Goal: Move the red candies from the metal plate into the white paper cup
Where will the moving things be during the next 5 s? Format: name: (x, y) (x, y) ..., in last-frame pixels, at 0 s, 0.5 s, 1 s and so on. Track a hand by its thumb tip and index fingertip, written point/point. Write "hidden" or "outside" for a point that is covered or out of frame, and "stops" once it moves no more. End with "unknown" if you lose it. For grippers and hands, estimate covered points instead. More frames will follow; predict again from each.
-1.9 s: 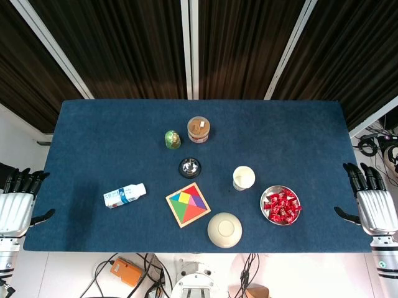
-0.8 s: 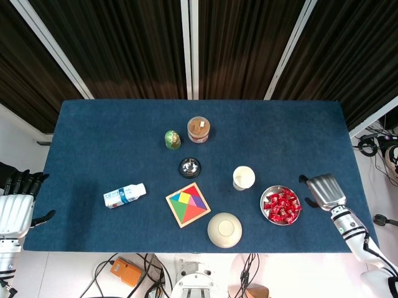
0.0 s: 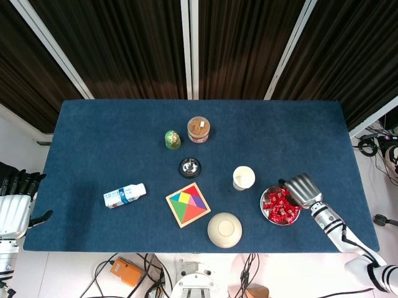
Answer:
red wrapped candy: (287, 192) (284, 184) (246, 176) (243, 180) stops
red wrapped candy: (282, 196) (282, 196) (282, 196) (282, 196) (282, 196) (282, 195) (280, 194) (277, 185) (247, 176) (240, 178) (240, 178)
right robot hand: (287, 197)/(280, 185) (283, 189)/(279, 179) (246, 180)/(241, 171) (251, 180)/(240, 161) (286, 196)/(279, 181) (284, 201)/(278, 188) (284, 200)/(277, 188) (279, 189)/(276, 180) (249, 180)/(246, 171) (249, 179)/(238, 162) (288, 201)/(280, 188)

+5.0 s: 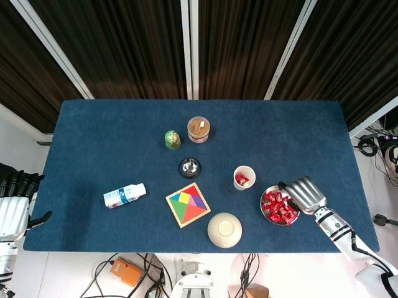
red wrapped candy: (279, 198) (279, 197) (279, 197) (282, 197) (263, 176) (249, 177) (244, 177) stops
right robot hand: (288, 201)/(280, 188) (284, 203)/(277, 190) (283, 205)/(274, 191) (282, 201)/(278, 191) (264, 181)/(261, 170) (256, 180)/(248, 163) (268, 189)/(258, 172) (280, 200)/(270, 185) (276, 203)/(265, 189) stops

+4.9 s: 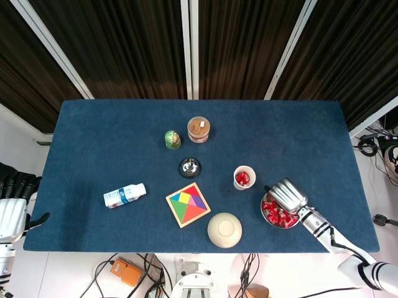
red wrapped candy: (267, 206) (269, 205) (271, 205) (271, 206) (271, 206) (271, 206) (270, 204) (268, 206) (267, 207) (260, 181) (244, 175)
right robot hand: (276, 204)/(266, 189) (277, 201)/(269, 188) (271, 192)/(264, 181) (251, 180)/(245, 170) (249, 180)/(239, 166) (275, 200)/(266, 186) (278, 206)/(269, 195) (274, 209)/(264, 198) (272, 210)/(263, 199) (262, 183)/(259, 173) (249, 178)/(242, 168)

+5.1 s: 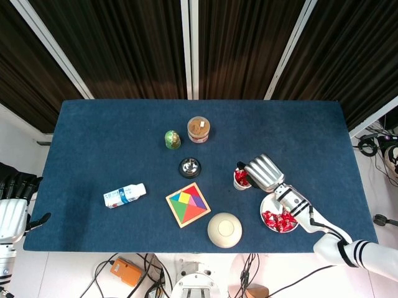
red wrapped candy: (267, 216) (267, 216) (267, 216) (267, 215) (266, 207) (251, 180) (245, 175) stops
red wrapped candy: (271, 223) (271, 223) (271, 223) (271, 223) (269, 221) (269, 221) (269, 221) (269, 221) (269, 221) (267, 216) (265, 211)
right robot hand: (247, 177)/(239, 167) (259, 181)/(251, 168) (276, 216)/(266, 200) (272, 218)/(263, 205) (270, 211)/(264, 201) (256, 184)/(251, 174) (255, 181)/(247, 168) (273, 200)/(262, 182) (288, 219)/(277, 201) (282, 221)/(271, 204) (277, 219)/(268, 205)

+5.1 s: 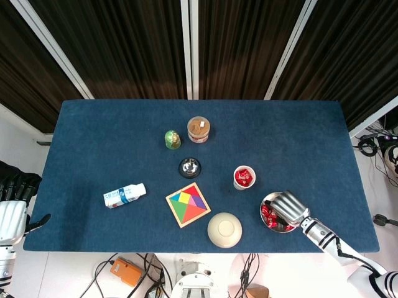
red wrapped candy: (273, 213) (274, 201) (257, 180) (243, 174) stops
red wrapped candy: (265, 210) (265, 209) (265, 209) (265, 209) (265, 209) (265, 210) (266, 211) (268, 211) (263, 201) (251, 181) (246, 179)
right robot hand: (277, 219)/(267, 206) (277, 205)/(270, 195) (260, 184)/(254, 174) (254, 185)/(246, 174) (272, 203)/(261, 191) (275, 212)/(263, 200) (272, 214)/(261, 204) (272, 213)/(262, 204) (267, 202)/(259, 193) (256, 184)/(249, 173) (253, 182)/(245, 171)

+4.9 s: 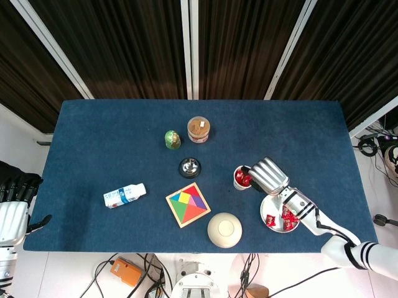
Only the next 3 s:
red wrapped candy: (271, 220) (271, 220) (271, 220) (270, 220) (263, 203) (253, 182) (246, 177)
right robot hand: (251, 181)/(243, 171) (261, 183)/(254, 171) (273, 214)/(263, 200) (276, 225)/(264, 211) (268, 207)/(258, 193) (258, 187)/(249, 172) (252, 182)/(243, 168)

